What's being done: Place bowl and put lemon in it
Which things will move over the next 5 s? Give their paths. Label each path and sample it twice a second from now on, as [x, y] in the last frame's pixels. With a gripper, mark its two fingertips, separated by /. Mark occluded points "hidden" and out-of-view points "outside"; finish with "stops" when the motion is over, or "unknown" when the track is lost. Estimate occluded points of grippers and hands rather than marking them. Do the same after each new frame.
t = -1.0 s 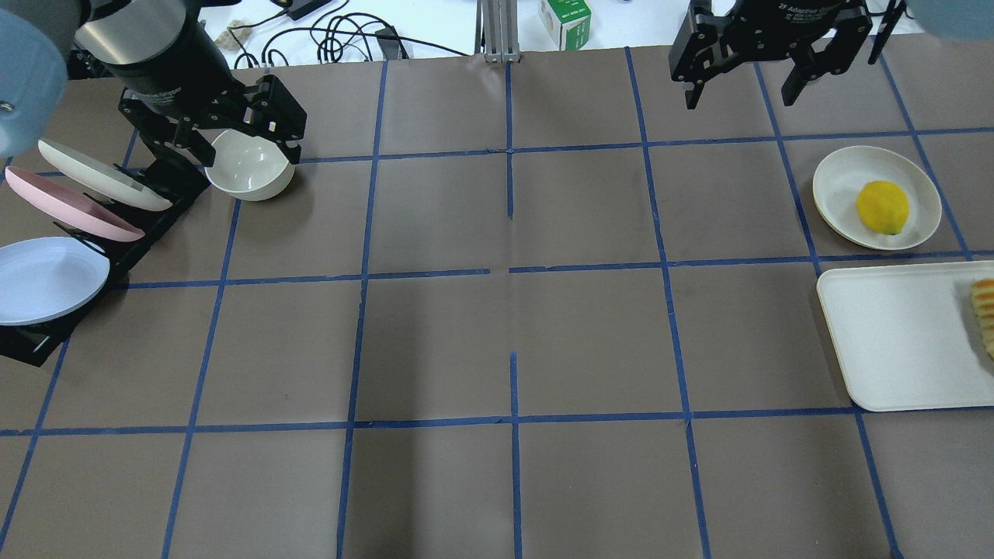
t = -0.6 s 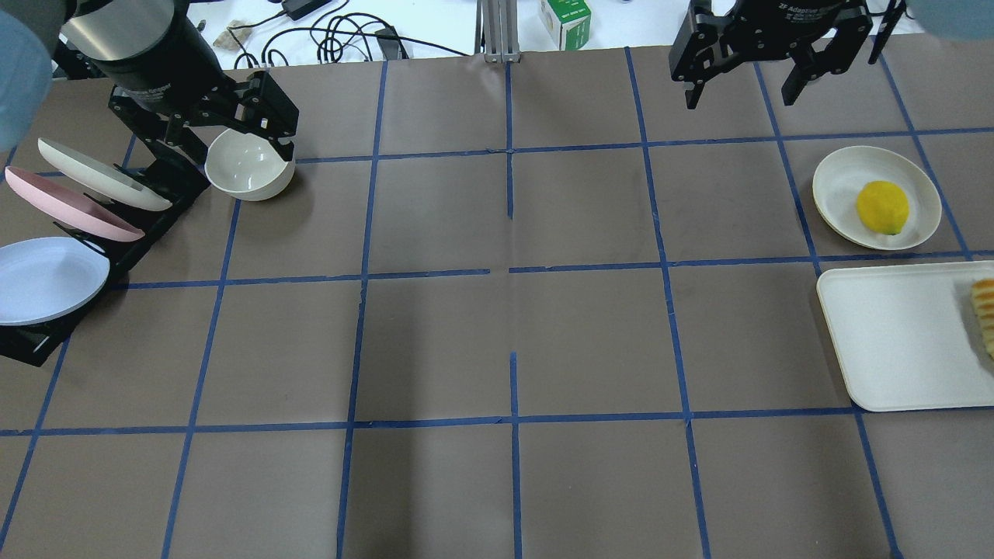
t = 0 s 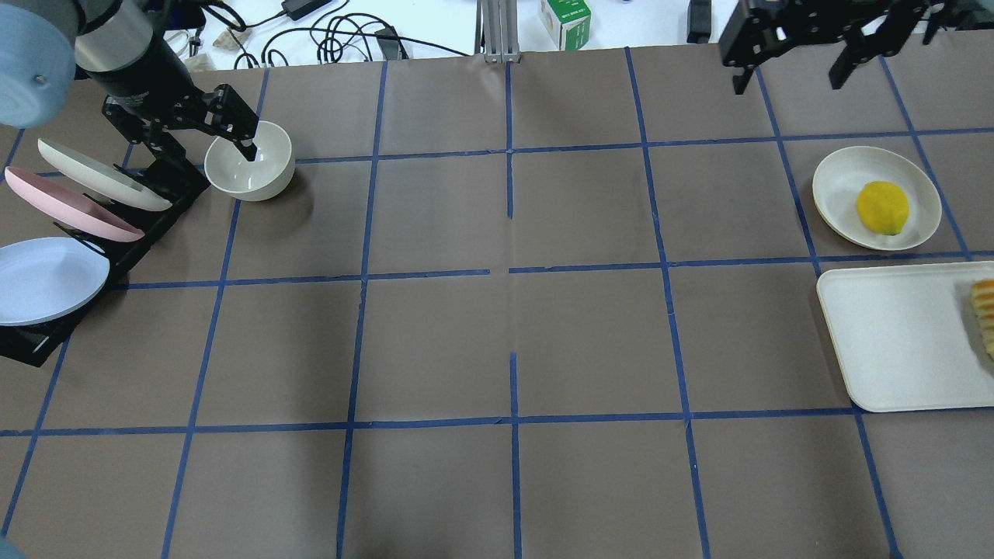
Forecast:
white bowl: [250, 161] [250, 161] [250, 161] [251, 161] [253, 160] [257, 165] [274, 159] [348, 160] [419, 167] [509, 216] [509, 227]
yellow lemon: [882, 206] [882, 206] [882, 206] [882, 206] [882, 206] [882, 209] [912, 189] [964, 162] [992, 149] [823, 154] [680, 169]
robot's left gripper: [186, 157]/[252, 155] [187, 148]/[239, 148] [201, 161]/[249, 161] [201, 170]/[247, 169] [211, 177]/[244, 176] [228, 176]/[228, 176] [234, 162]/[234, 162] [287, 161]/[287, 161] [421, 187]/[421, 187] [466, 224]/[466, 224] [458, 227]/[469, 226]
robot's right gripper: [743, 90]/[832, 86] [985, 104]/outside outside [908, 160]/[970, 152] [861, 202]/[914, 192] [857, 211]/[902, 202] [882, 195]/[915, 189] [956, 158]/outside [971, 151]/outside [784, 154]/[837, 153] [650, 167]/[702, 170]

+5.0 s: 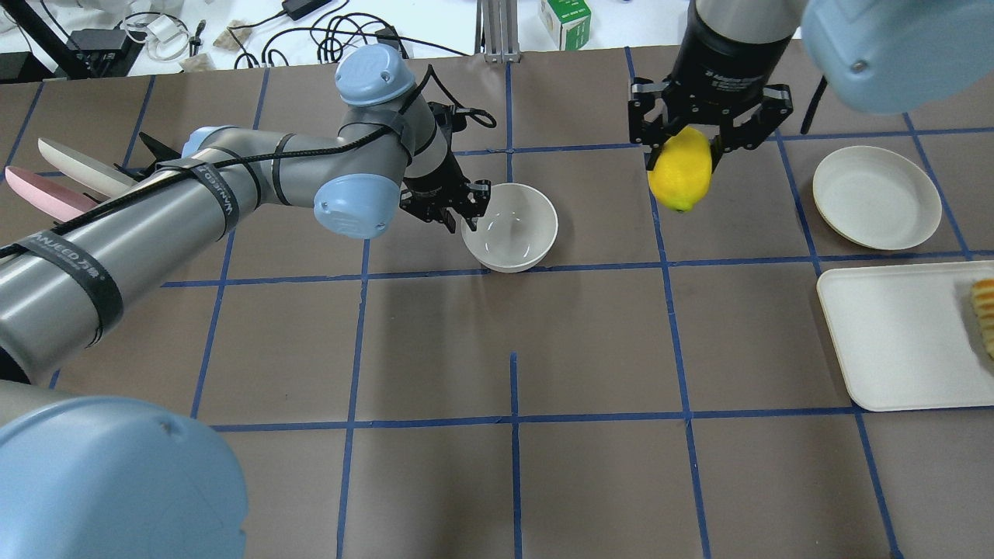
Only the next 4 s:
yellow lemon: [680, 169] [623, 174] [559, 190] [520, 208] [512, 219] [503, 231] stops
robot's left gripper: [458, 227]/[469, 226] [357, 194]/[416, 192] [238, 182]/[310, 182] [207, 182]/[285, 182] [193, 183]/[273, 184] [191, 181]/[271, 182] [185, 176]/[266, 177] stops
robot's right gripper: [650, 167]/[702, 170] [587, 172]/[637, 178] [539, 181]/[583, 185] [486, 211]/[523, 214] [482, 226]/[516, 227] [485, 232]/[519, 233] [487, 235]/[521, 236] [479, 216]/[537, 217] [504, 179]/[577, 181]

